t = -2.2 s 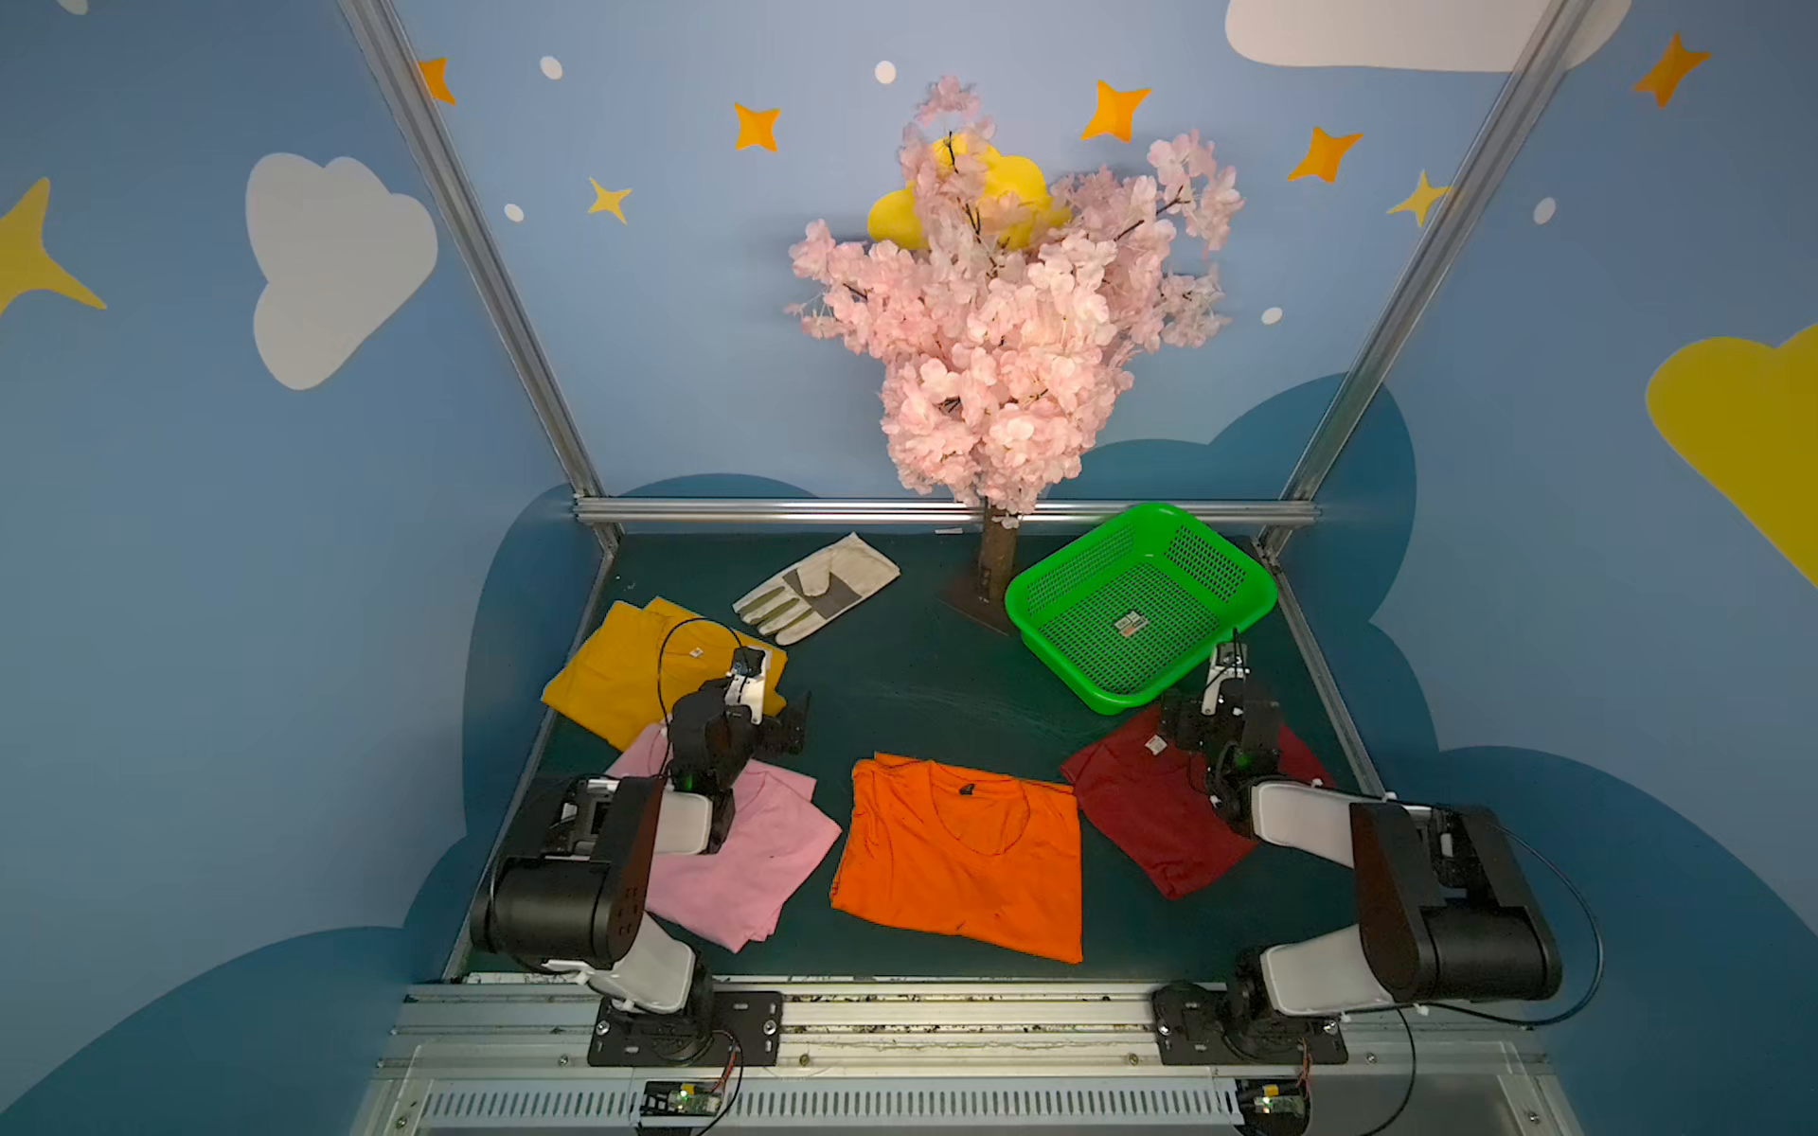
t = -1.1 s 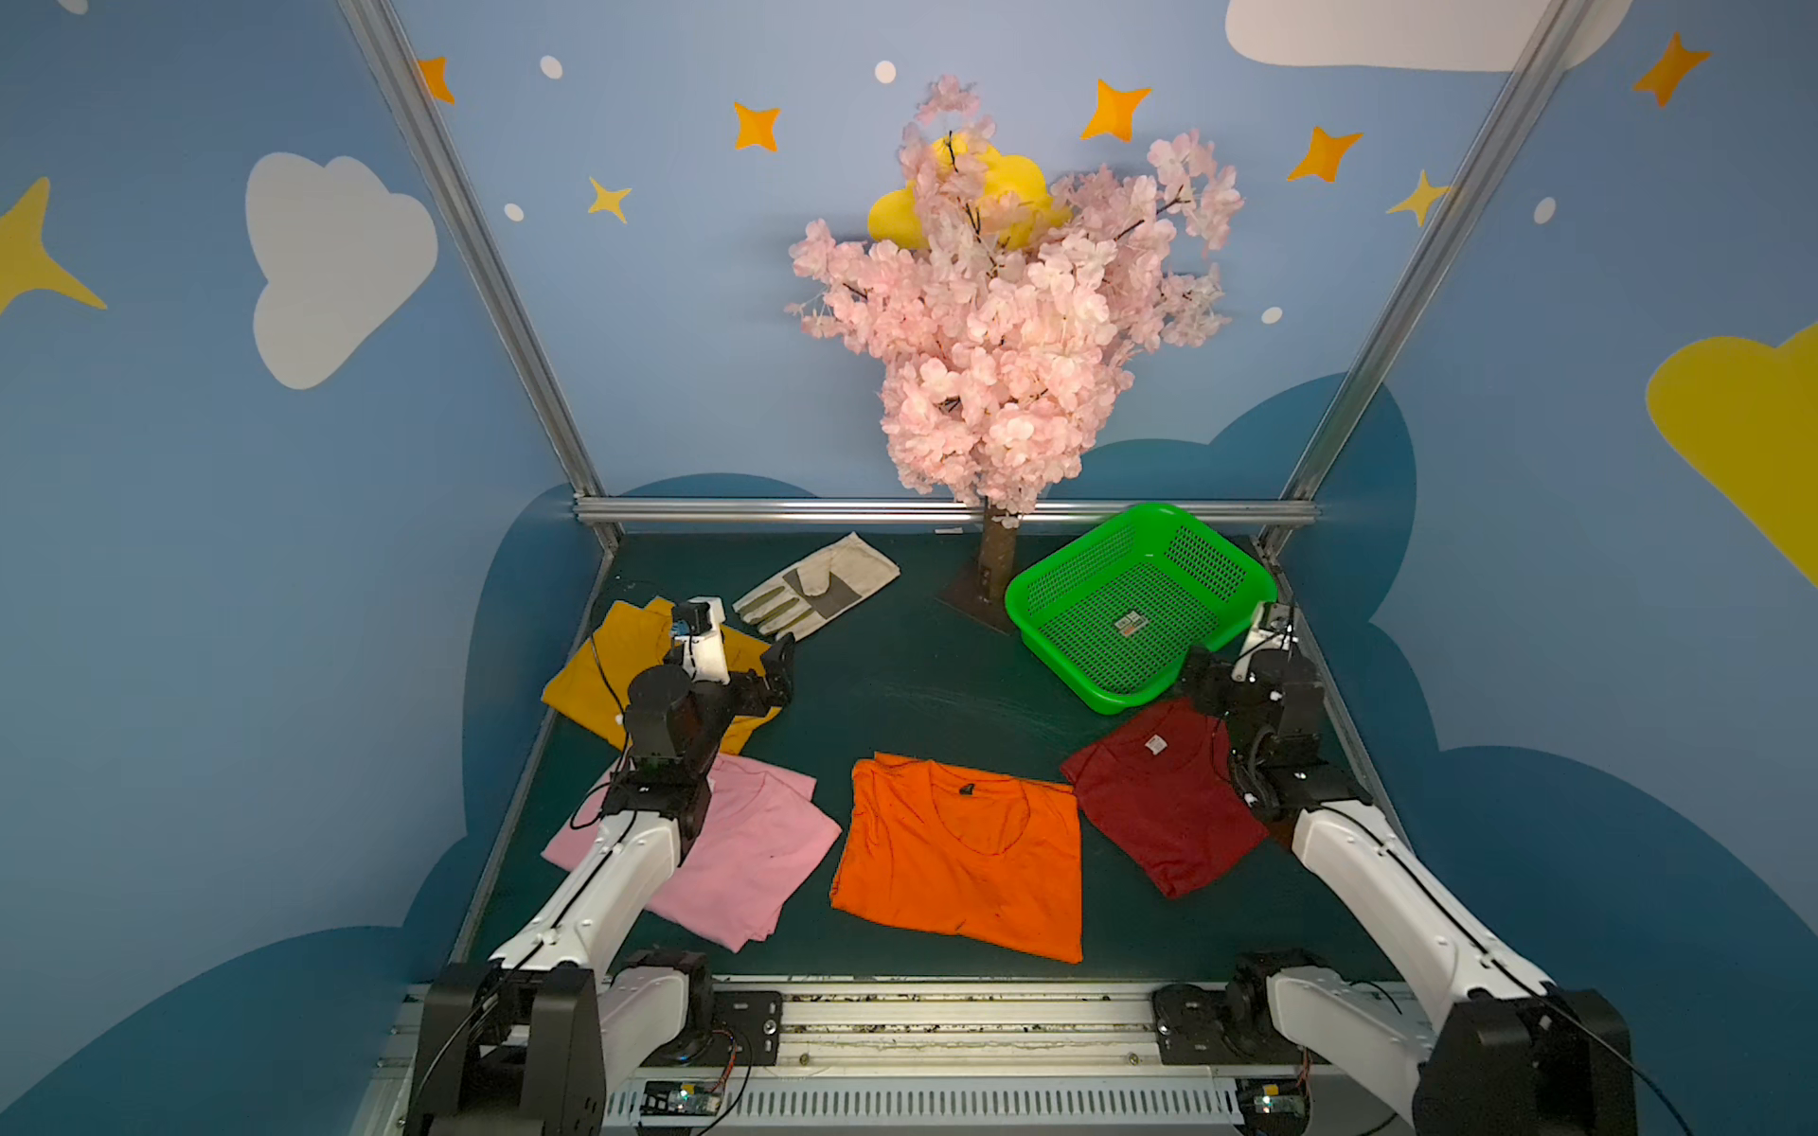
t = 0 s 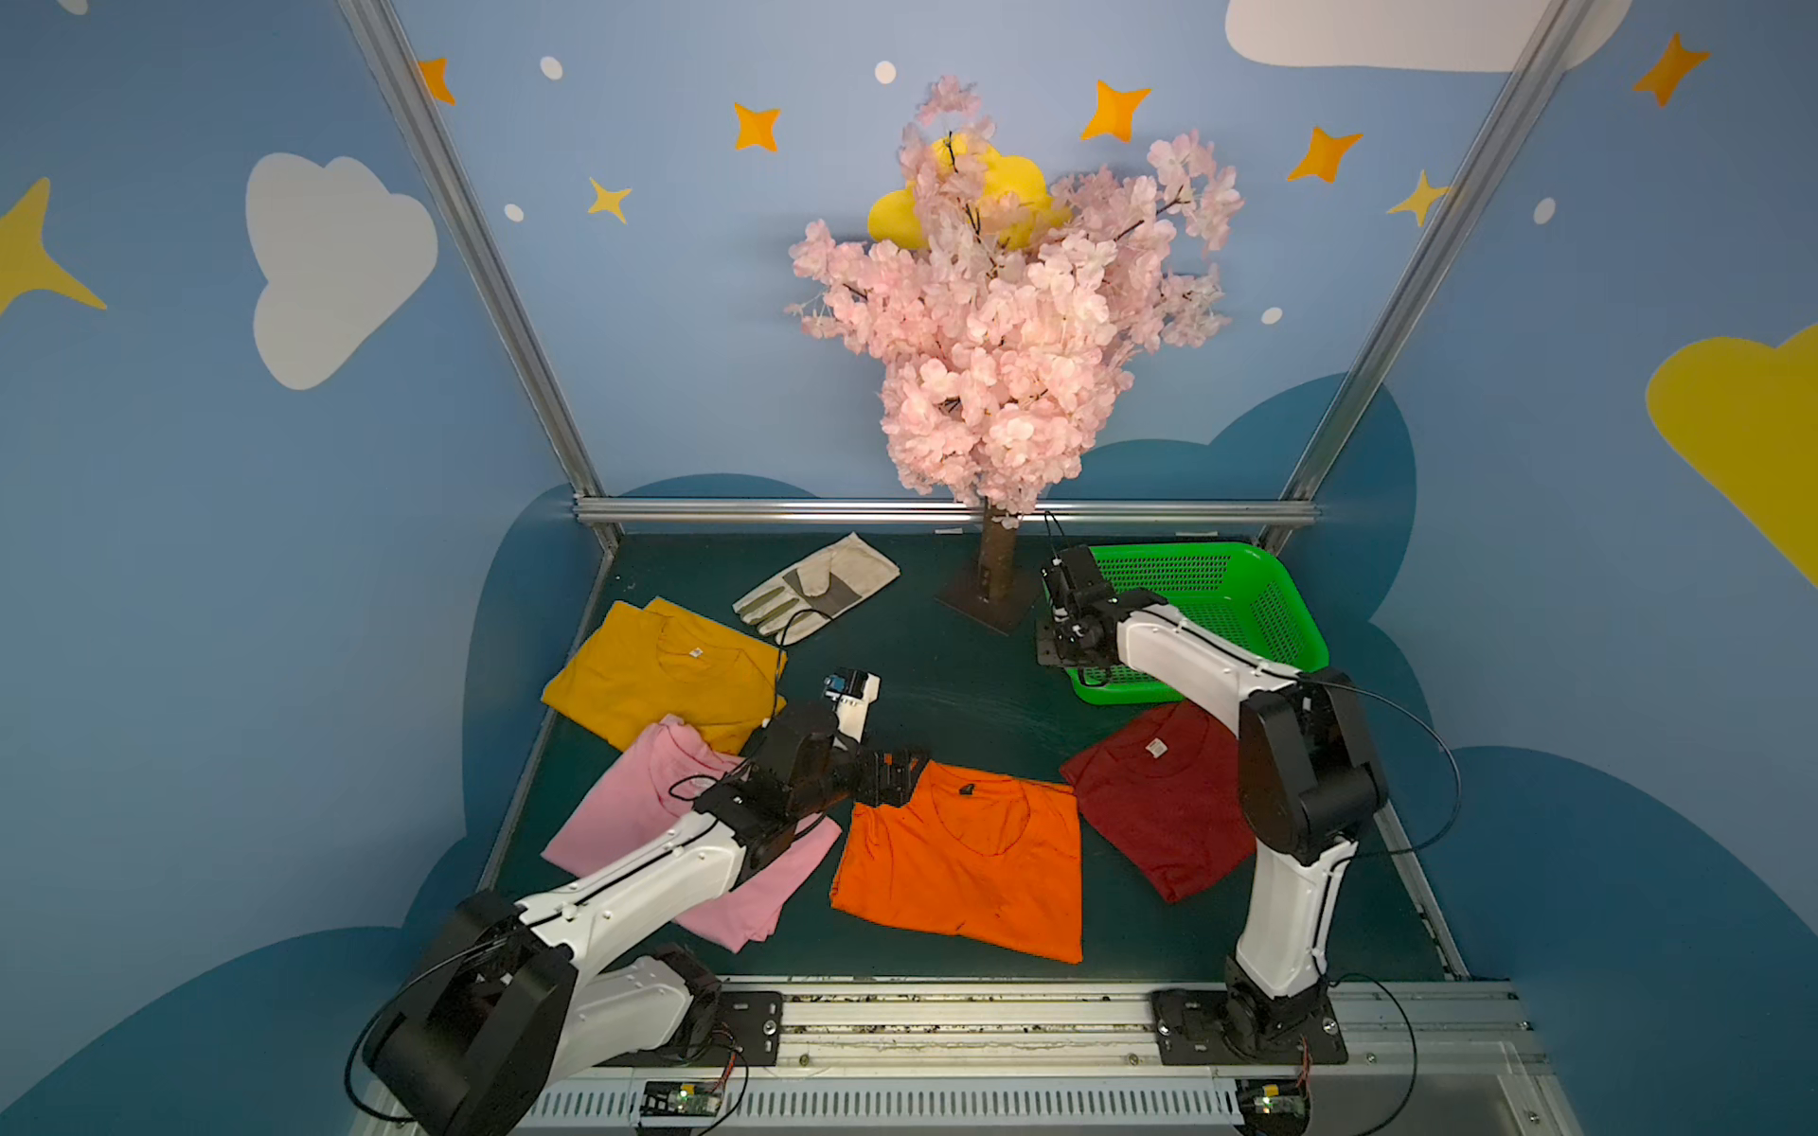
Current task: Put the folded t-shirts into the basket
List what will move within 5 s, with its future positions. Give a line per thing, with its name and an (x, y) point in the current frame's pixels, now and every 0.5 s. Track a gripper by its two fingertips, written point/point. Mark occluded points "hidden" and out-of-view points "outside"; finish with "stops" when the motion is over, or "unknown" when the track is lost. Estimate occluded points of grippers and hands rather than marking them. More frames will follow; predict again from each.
green plastic basket: (1190, 622) (1158, 619) stops
orange folded t-shirt: (963, 855) (963, 855) (963, 855) (963, 855) (963, 855) (963, 848) (966, 830) (972, 802) (979, 761) (1071, 689) (1173, 618)
left gripper: (929, 750)/(912, 787) (926, 775)/(907, 812) (895, 770)/(881, 809) (913, 772)/(897, 811) (912, 778)/(893, 818) (901, 779)/(891, 804) (890, 776)/(887, 785) (888, 759)/(885, 768) (894, 739)/(891, 747) (1000, 683)/(997, 691) (1123, 622)/(1120, 631)
right gripper: (1042, 662)/(1040, 630) (1015, 654)/(1012, 620) (1034, 673)/(1031, 633) (1061, 825)/(1050, 783) (1062, 854)/(1055, 816) (1044, 822)/(1040, 798) (1044, 790)/(1041, 781) (1053, 764)/(1050, 756) (1063, 722)/(1060, 713) (1139, 652)/(1137, 643) (1222, 586)/(1222, 578)

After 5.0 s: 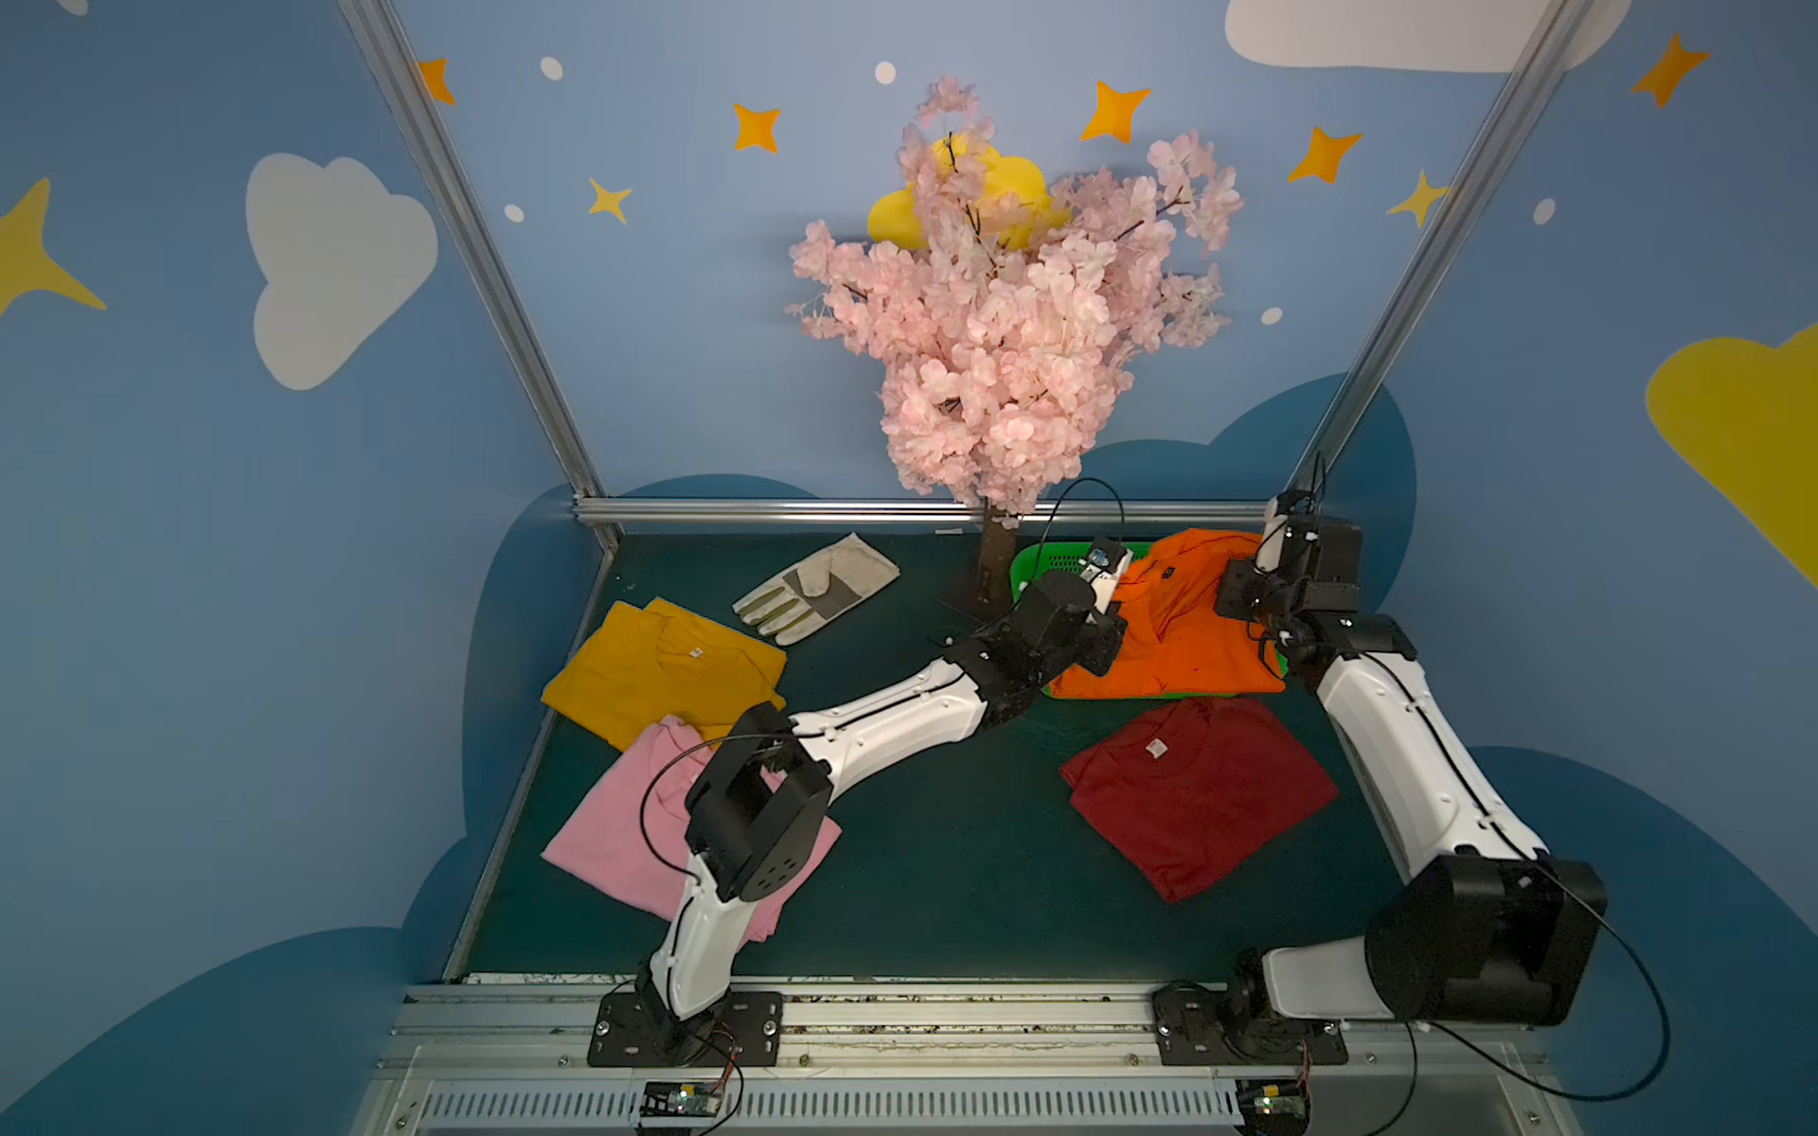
dark red folded t-shirt: (1196, 792) (1196, 792) (1196, 792) (1196, 792) (1196, 792) (1196, 792) (1193, 791) (1160, 797) (1089, 818) stops
left gripper: (1122, 625)/(1119, 633) (1141, 588)/(1138, 596) (1119, 596)/(1116, 604) (1107, 613)/(1100, 627) (1102, 605)/(1082, 638) (1075, 647)/(1053, 684) (1011, 736)/(987, 773) (964, 775)/(941, 815) (952, 791)/(930, 830) (1008, 798)/(991, 831) (979, 796)/(976, 804)
right gripper: (1222, 588)/(1222, 579) (1227, 564)/(1227, 555) (1213, 574)/(1213, 566) (1197, 590)/(1196, 575) (1183, 600)/(1180, 564) (1158, 665)/(1153, 625) (1093, 787)/(1085, 753) (1055, 789)/(1050, 763) (1035, 751)/(1030, 716) (1117, 759)/(1119, 722) (1127, 777)/(1128, 739)

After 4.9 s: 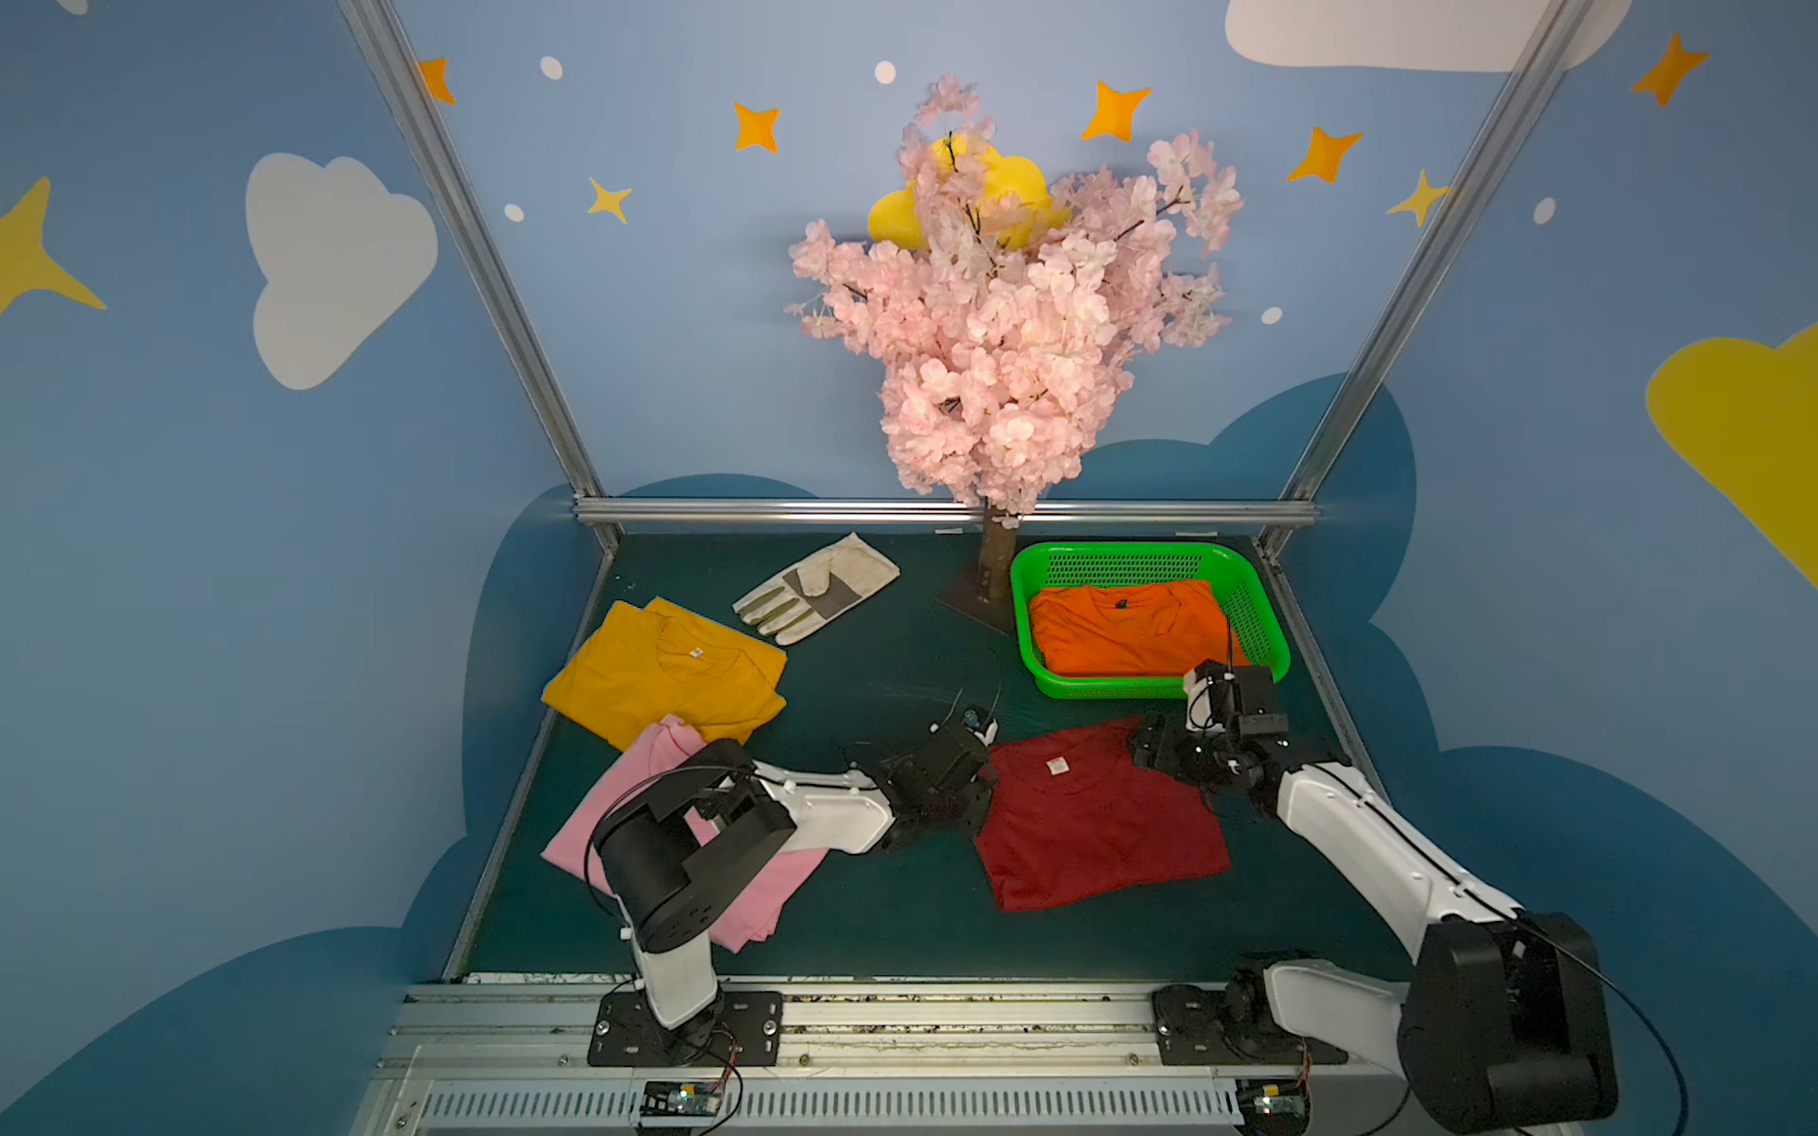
dark red folded t-shirt: (1094, 815) (1027, 817) (1012, 818) (1011, 818) (1011, 818) (1011, 818) (1012, 820) (1014, 835) (1017, 829) (996, 843) (983, 843)
left gripper: (991, 798)/(988, 807) (930, 786)/(927, 795) (929, 772)/(917, 808) (933, 770)/(919, 809) (937, 764)/(924, 800) (937, 767)/(926, 790) (931, 769)/(925, 780) (923, 784)/(920, 792) (920, 778)/(918, 787) (905, 788)/(902, 796) (895, 790)/(892, 798)
right gripper: (1136, 764)/(1136, 727) (1089, 828)/(1096, 789) (1102, 791)/(1106, 751) (1075, 760)/(1078, 723) (1064, 766)/(1066, 729) (1072, 780)/(1075, 744) (1082, 773)/(1082, 762) (1082, 781)/(1082, 772) (1094, 770)/(1094, 761) (1072, 788)/(1070, 767) (1056, 789)/(1054, 759)

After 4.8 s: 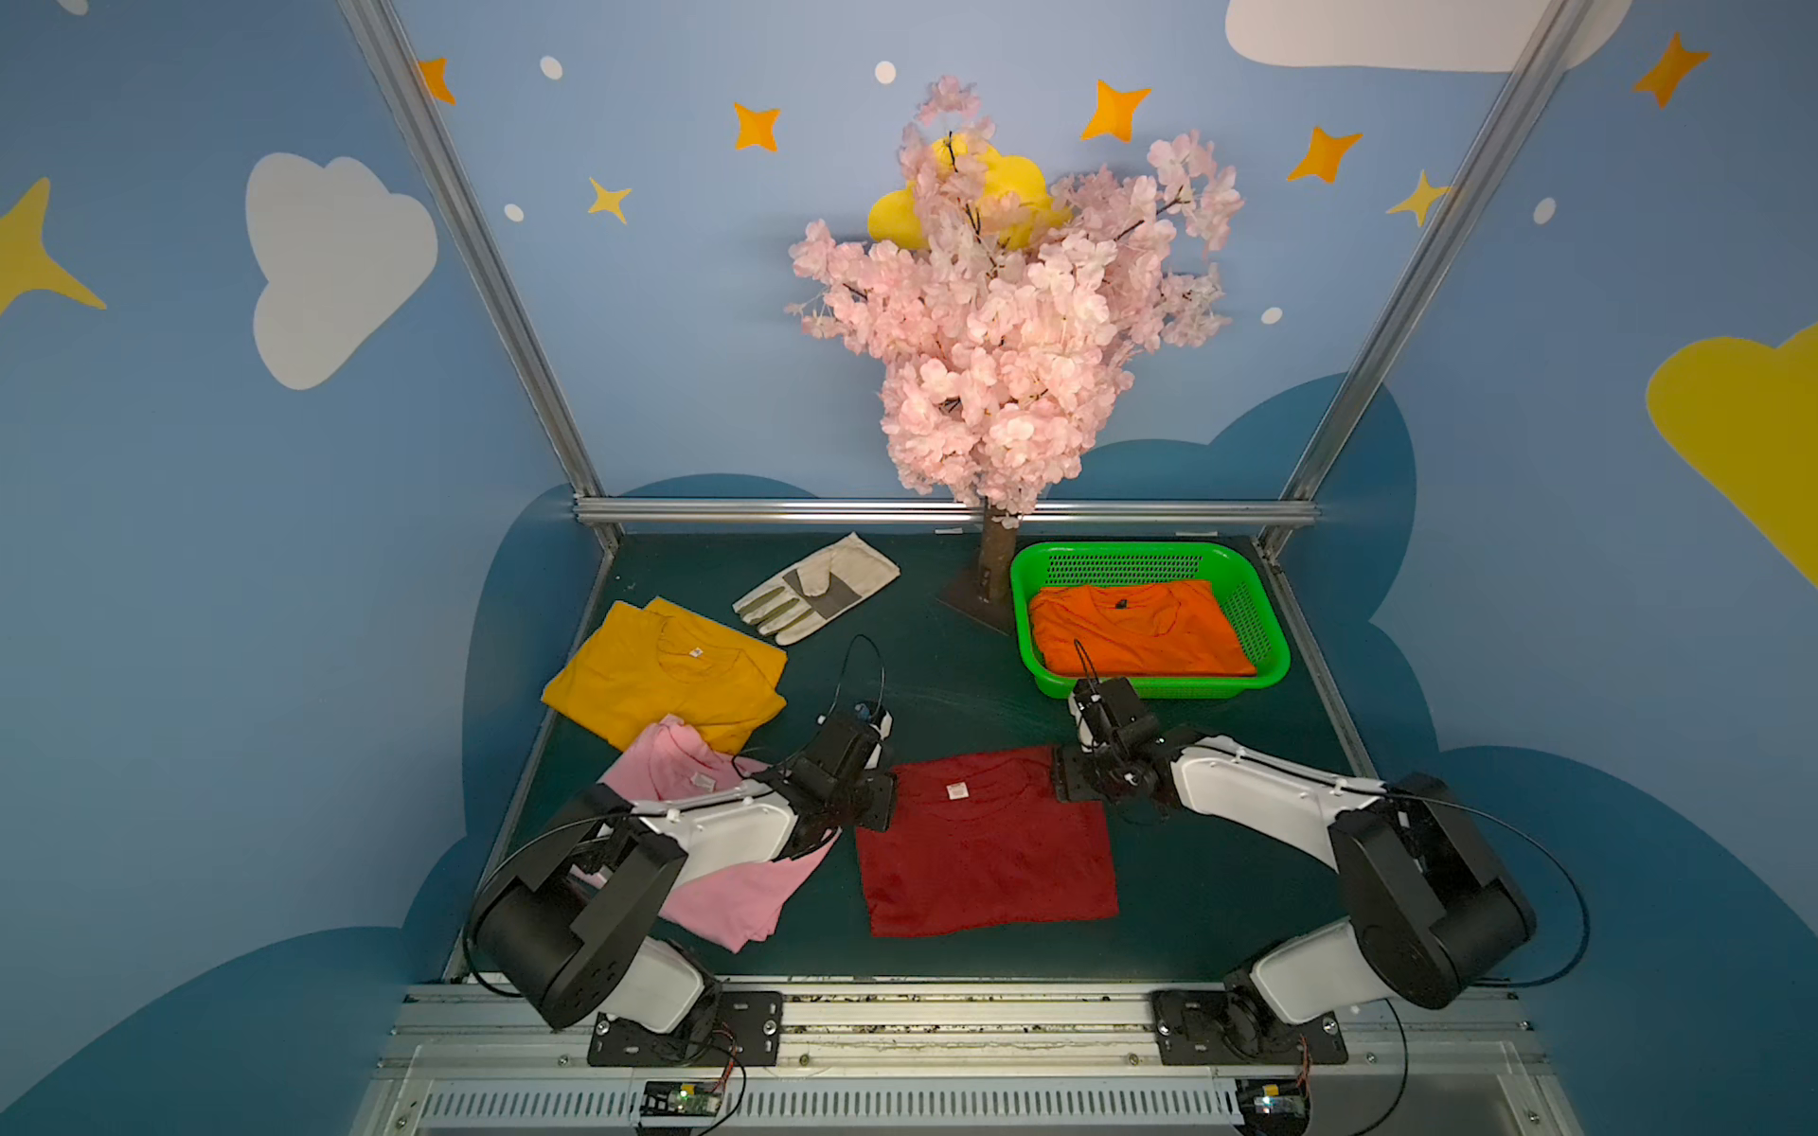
dark red folded t-shirt: (983, 843) (985, 841) (998, 827) (1023, 793) (1052, 736) (1131, 651) (1185, 599) (1171, 599) (1155, 608) (1141, 616) (1139, 616)
left gripper: (895, 790)/(892, 798) (896, 788)/(893, 797) (905, 779)/(902, 788) (927, 763)/(924, 771) (966, 700)/(963, 709) (1052, 617)/(1049, 626) (1123, 566)/(1120, 575) (1125, 571)/(1122, 579) (1110, 580)/(1098, 602) (1093, 591)/(1073, 625) (1029, 651)/(1009, 689)
right gripper: (1060, 795)/(1057, 755) (1053, 778)/(1053, 762) (1070, 758)/(1068, 747) (1102, 732)/(1099, 723) (1145, 687)/(1142, 679) (1218, 605)/(1218, 597) (1256, 551)/(1256, 542) (1229, 548)/(1229, 540) (1204, 563)/(1204, 541) (1180, 577)/(1180, 541) (1143, 612)/(1141, 574)

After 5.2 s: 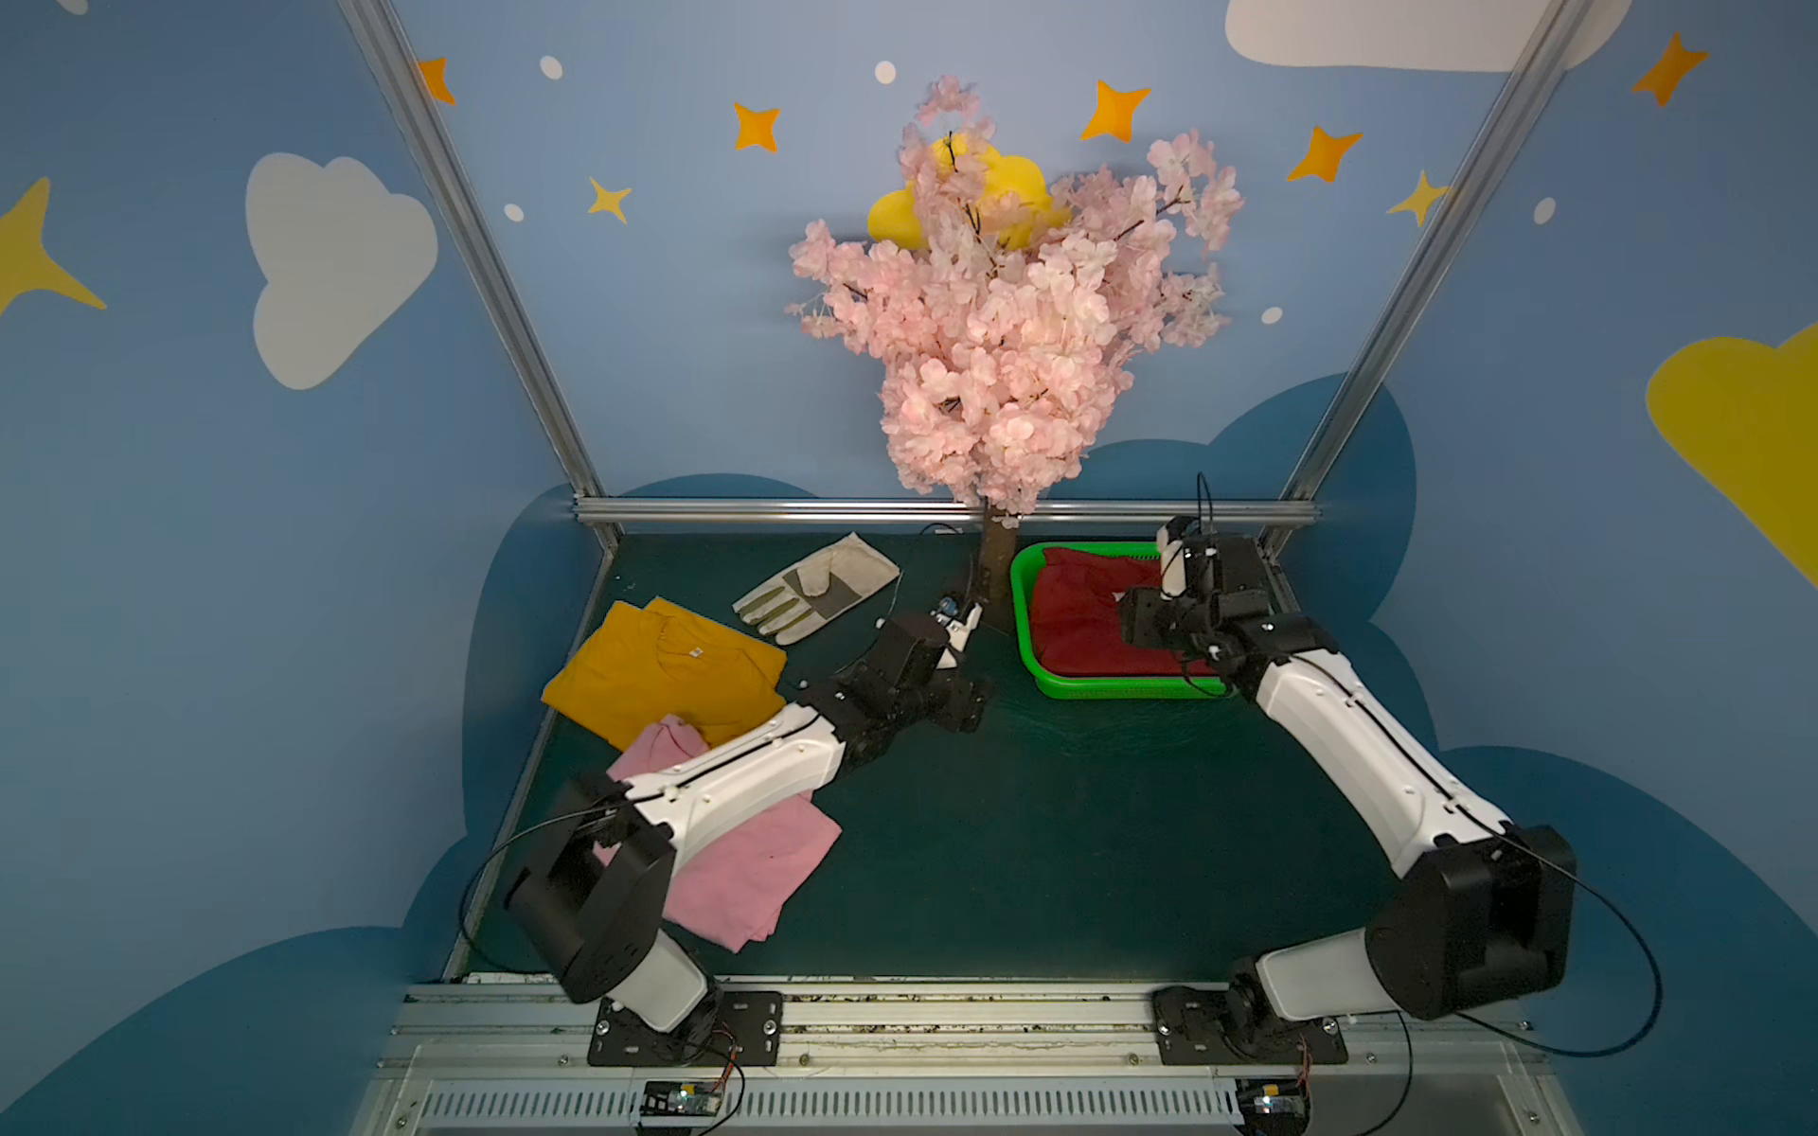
pink folded t-shirt: (693, 832) (693, 832) (699, 832) (893, 851) (946, 855) (946, 855) (948, 855) (956, 852) (970, 806) (1001, 759) (1036, 729)
left gripper: (991, 687)/(972, 727) (821, 795)/(829, 838) (827, 835)/(829, 846) (1011, 837)/(1009, 849) (956, 778)/(942, 813) (900, 776)/(892, 794) (873, 782)/(870, 790) (869, 794)/(866, 803) (888, 764)/(885, 772) (923, 719)/(920, 728) (957, 686)/(954, 695)
right gripper: (1125, 636)/(1122, 596) (994, 790)/(977, 753) (986, 812)/(969, 775) (1076, 796)/(1070, 754) (1069, 812)/(1063, 770) (1034, 808)/(1028, 774) (1014, 790)/(1011, 781) (1018, 773)/(1015, 765) (1045, 738)/(1043, 729) (1090, 708)/(1087, 700) (1130, 680)/(1127, 671)

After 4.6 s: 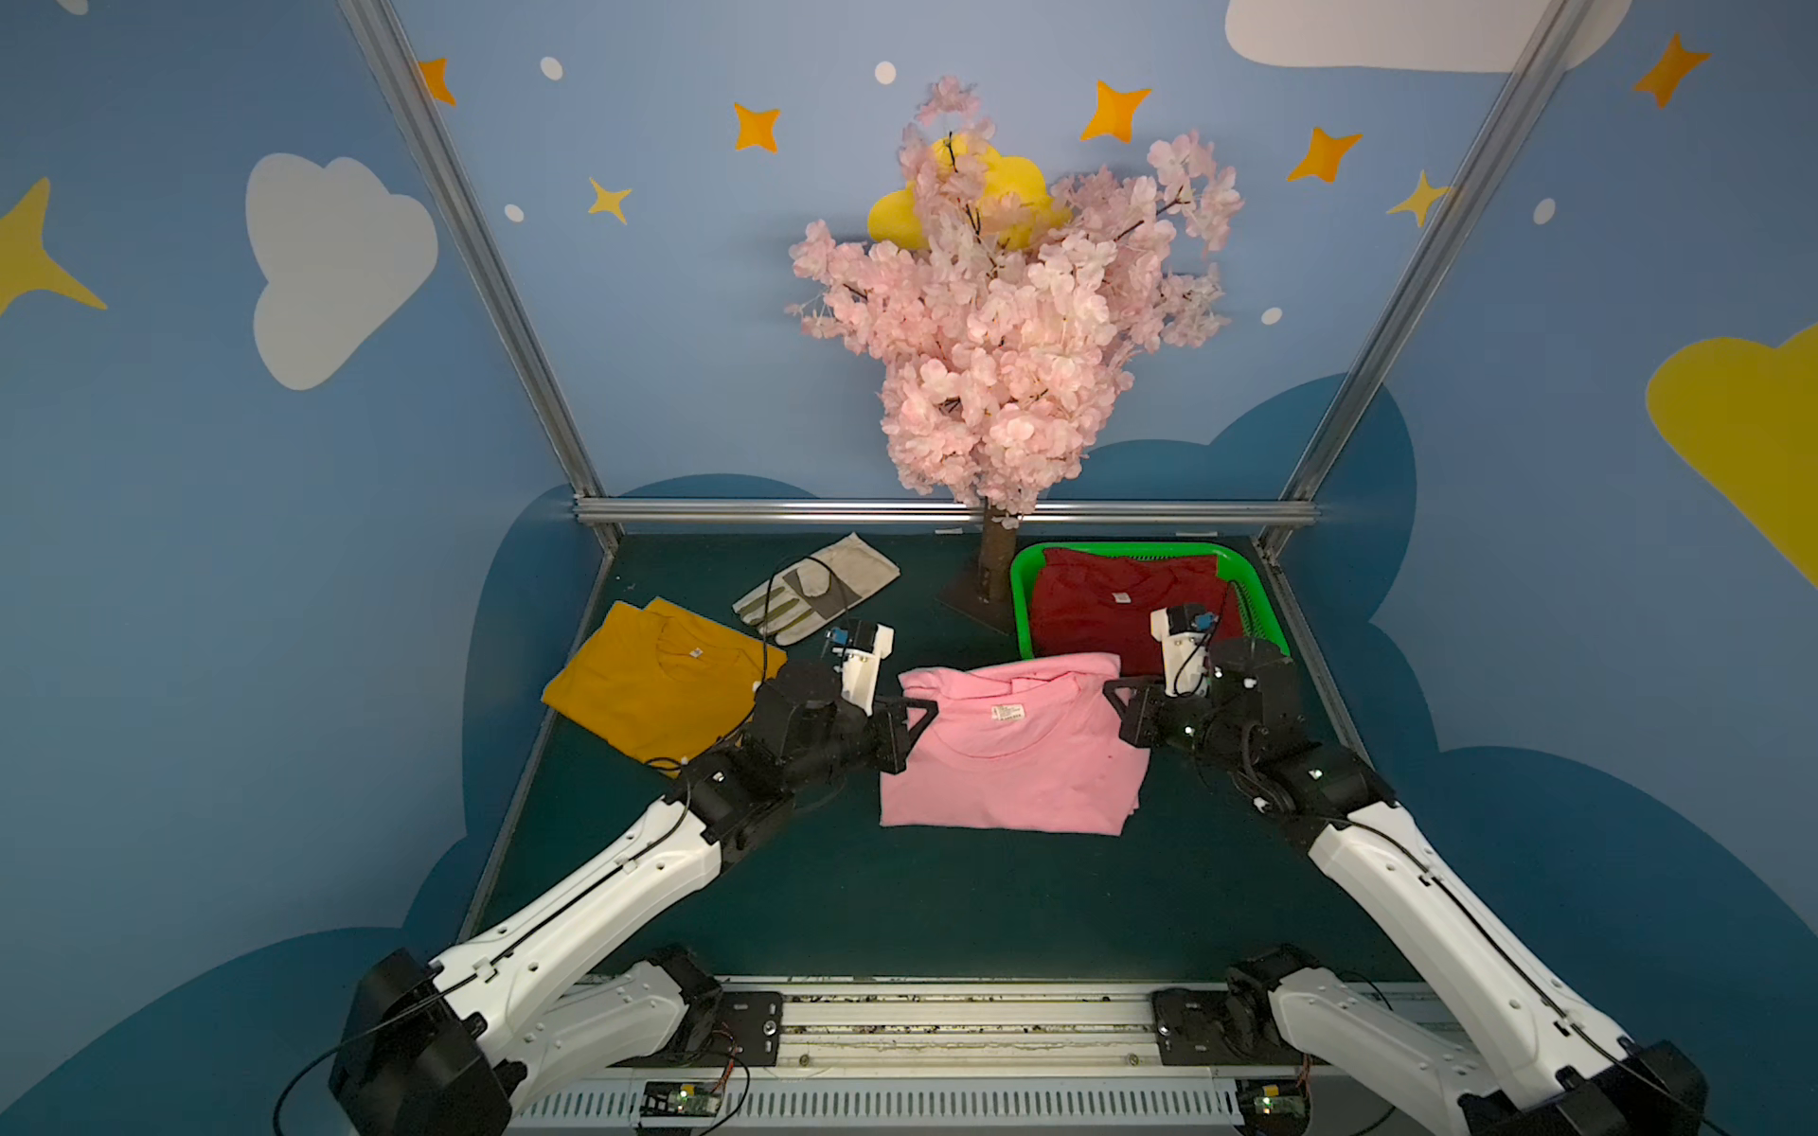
pink folded t-shirt: (1014, 744) (1045, 724) (1096, 702) (1153, 645) (1173, 604) (1171, 600) (1165, 613) stops
left gripper: (935, 704)/(932, 713) (965, 680)/(962, 688) (1020, 655)/(1017, 663) (1086, 602)/(1083, 611) (1120, 567)/(1117, 575) (1126, 570)/(1123, 578) (1112, 591)/(1109, 600) (1106, 594)/(1096, 614) (1103, 599)/(1083, 636) (1070, 632)/(1050, 670) (935, 690)/(918, 730)
right gripper: (1105, 693)/(1102, 684) (1140, 675)/(1137, 666) (1191, 657)/(1190, 649) (1233, 596)/(1233, 587) (1239, 546)/(1239, 537) (1227, 539)/(1227, 531) (1210, 558)/(1210, 550) (1198, 572)/(1198, 553) (1194, 579)/(1194, 544) (1183, 590)/(1184, 553) (1108, 653)/(1114, 613)

